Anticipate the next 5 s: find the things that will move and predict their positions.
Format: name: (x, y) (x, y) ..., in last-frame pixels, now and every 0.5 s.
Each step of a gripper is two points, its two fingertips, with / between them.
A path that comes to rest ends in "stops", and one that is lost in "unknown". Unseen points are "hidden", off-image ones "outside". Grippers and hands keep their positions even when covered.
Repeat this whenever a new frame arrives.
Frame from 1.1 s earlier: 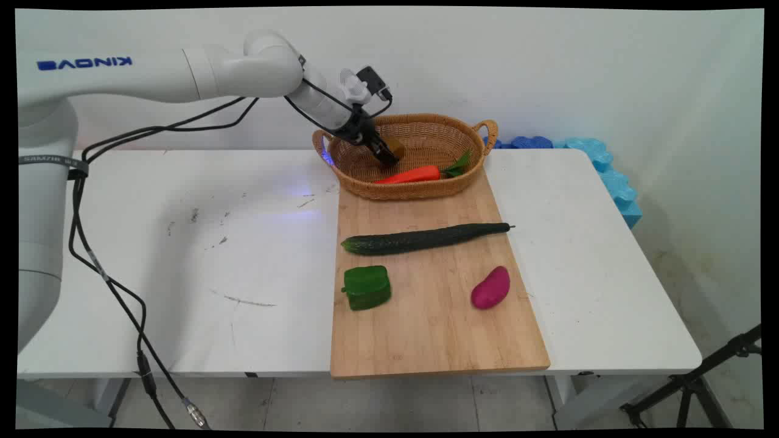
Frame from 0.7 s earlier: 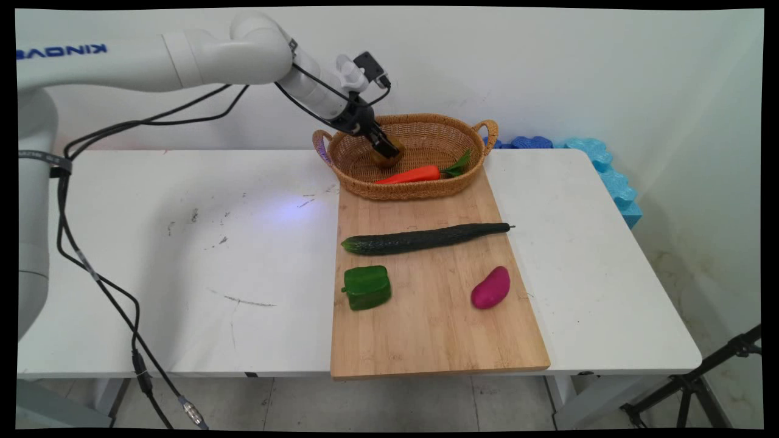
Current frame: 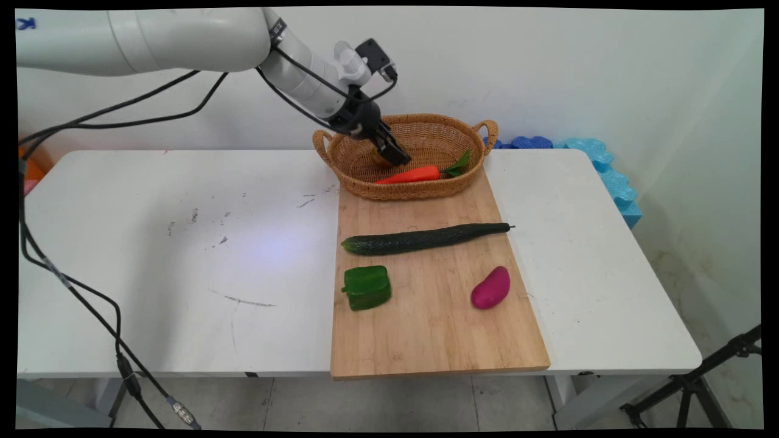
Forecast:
dark green cucumber: (424, 240) (424, 240) (424, 240) (424, 240) (426, 237) (429, 233) (432, 229) (432, 188) (426, 148) (416, 124) (410, 120)
black robot gripper: (399, 165)/(408, 158) (408, 202)/(420, 193) (415, 235)/(428, 225) (411, 249)/(421, 237) (411, 251)/(420, 239) (411, 248)/(423, 237) (411, 245)/(426, 235) (409, 205)/(424, 195) (400, 164)/(417, 155) (387, 139)/(404, 131) (380, 133)/(397, 127)

